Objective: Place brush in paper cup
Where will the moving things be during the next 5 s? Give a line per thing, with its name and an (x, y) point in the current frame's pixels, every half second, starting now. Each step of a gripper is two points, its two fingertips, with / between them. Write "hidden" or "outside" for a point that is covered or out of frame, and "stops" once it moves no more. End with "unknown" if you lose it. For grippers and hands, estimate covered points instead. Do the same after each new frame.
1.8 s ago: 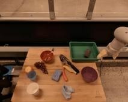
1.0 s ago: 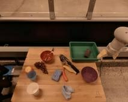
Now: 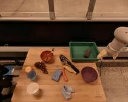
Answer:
robot's right gripper: (100, 58)/(114, 58) (97, 57)/(110, 56) (86, 56)/(97, 52) (79, 56)/(89, 50) (78, 58)/(87, 52) (67, 59)/(75, 52) (67, 59)/(75, 53) (69, 63)/(78, 57) (66, 62)/(75, 56) (61, 63)/(69, 55) (62, 65)/(70, 57)

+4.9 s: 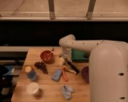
black-handled dish brush: (69, 64) (69, 64) (69, 64) (69, 63) (70, 61) (70, 59) (66, 59) (59, 60) (57, 62) (53, 64) (48, 68)
robot's right gripper: (61, 65)/(70, 57) (63, 65)/(72, 58) (65, 64)/(71, 59) (67, 63)/(70, 61) (68, 61)/(71, 59) (69, 58)/(71, 56) (64, 59)/(66, 57) (57, 61)/(59, 58) (54, 63)/(55, 60) (52, 65)/(53, 62) (47, 71)/(48, 68)

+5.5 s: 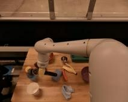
black-handled dish brush: (42, 72) (41, 74) (40, 76) (39, 78) (38, 81) (37, 83) (38, 86) (39, 87) (39, 87) (39, 87) (37, 87)
robot's right gripper: (42, 75)/(42, 72) (40, 77)/(40, 74) (41, 78)/(40, 74) (39, 81)/(39, 77) (39, 84)/(38, 80) (38, 87)/(37, 83) (39, 89)/(38, 85) (39, 91)/(39, 87) (40, 91)/(39, 87) (40, 93)/(39, 84) (39, 94)/(37, 82)

